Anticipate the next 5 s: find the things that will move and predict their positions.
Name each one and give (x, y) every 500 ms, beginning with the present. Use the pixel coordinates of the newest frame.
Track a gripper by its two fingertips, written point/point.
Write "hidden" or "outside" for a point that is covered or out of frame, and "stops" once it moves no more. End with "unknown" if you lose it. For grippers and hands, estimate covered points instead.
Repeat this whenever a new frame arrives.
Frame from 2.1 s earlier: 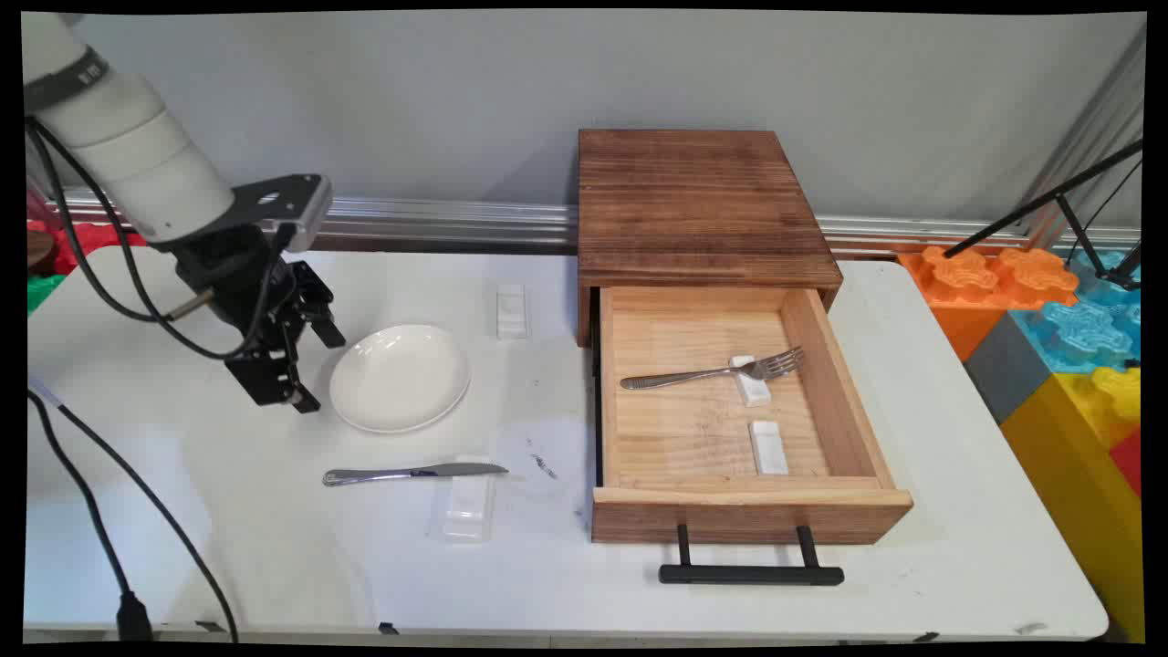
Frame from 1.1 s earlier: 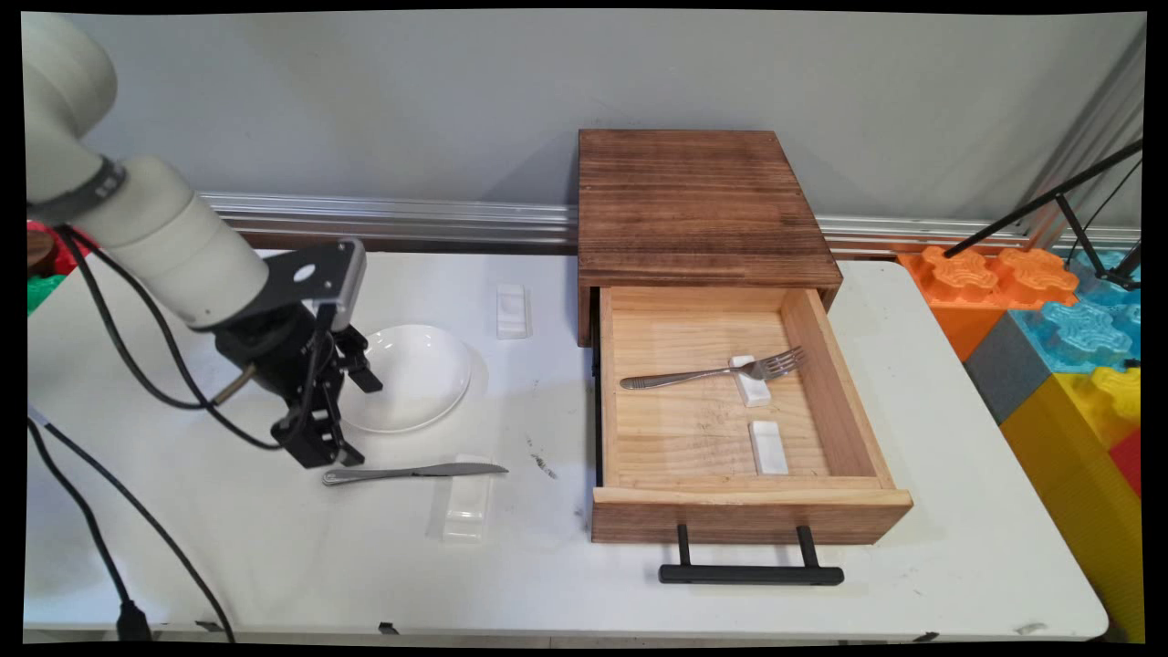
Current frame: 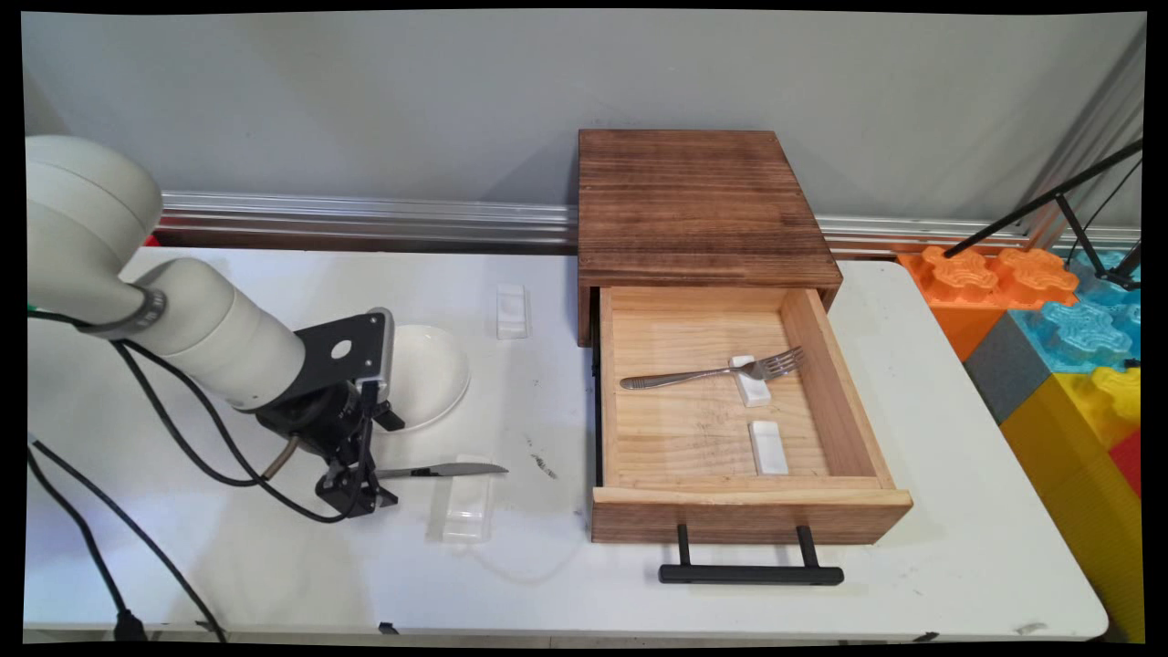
black robot gripper: (391, 500)/(398, 425) (402, 505)/(408, 429) (411, 505)/(416, 431) (408, 505)/(413, 432) (404, 505)/(410, 433) (402, 505)/(407, 435) (408, 500)/(411, 451) (414, 496)/(415, 467) (417, 490)/(417, 474) (414, 483)/(414, 466) (410, 470)/(410, 454)

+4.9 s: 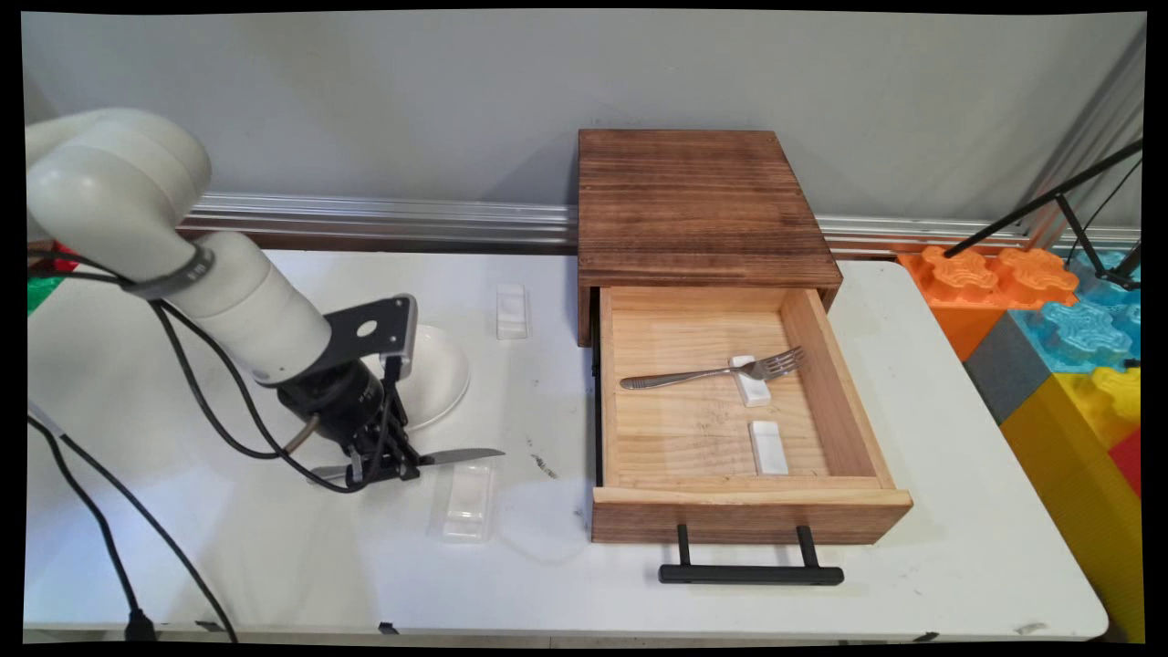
silver table knife: (407, 462) (400, 443) (400, 405) (426, 372) (498, 354) (568, 349) (622, 353) (677, 357) (716, 366) (741, 379) (750, 391)
black robot gripper: (411, 473)/(411, 456) (404, 454)/(406, 437) (405, 416)/(407, 399) (430, 384)/(431, 368) (500, 368)/(500, 350) (568, 363)/(567, 345) (623, 366)/(620, 349) (679, 369)/(674, 352) (718, 377)/(712, 360) (743, 388)/(736, 372) (752, 400)/(745, 383)

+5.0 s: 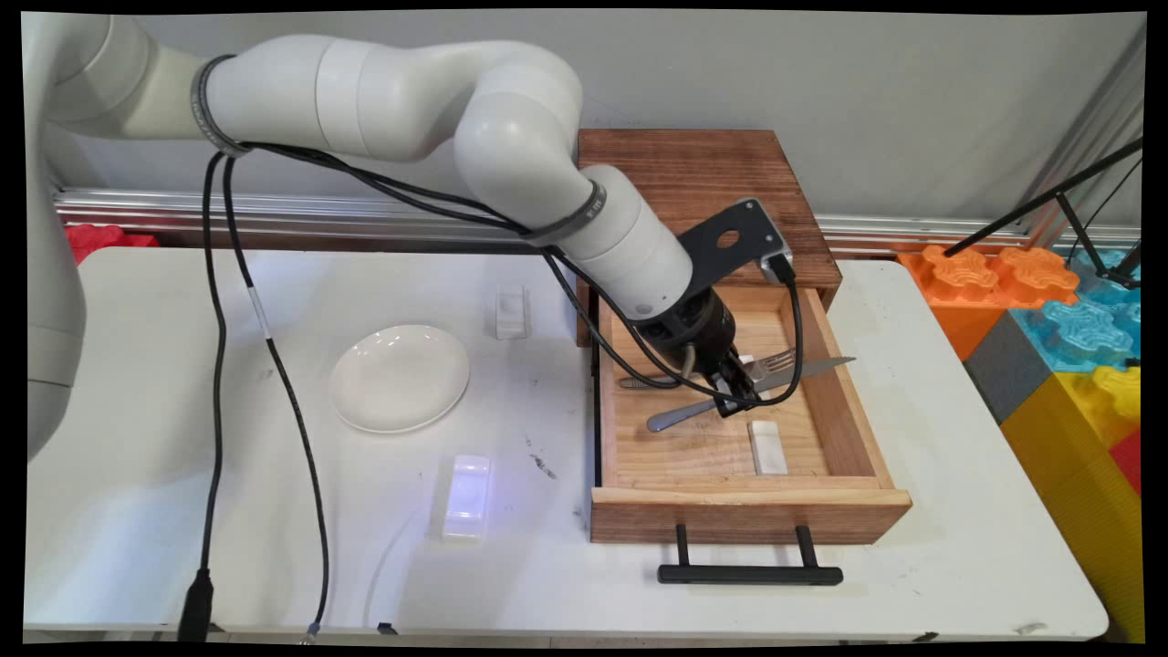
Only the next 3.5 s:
silver table knife: (750, 391) (750, 404) (745, 412) (743, 416) (743, 420) (739, 427) (730, 439) (723, 447)
black robot gripper: (752, 400)/(745, 383) (752, 415)/(745, 399) (747, 422)/(740, 406) (743, 427)/(736, 410) (743, 431)/(735, 414) (738, 438)/(732, 421) (738, 456)/(729, 416) (739, 469)/(726, 412)

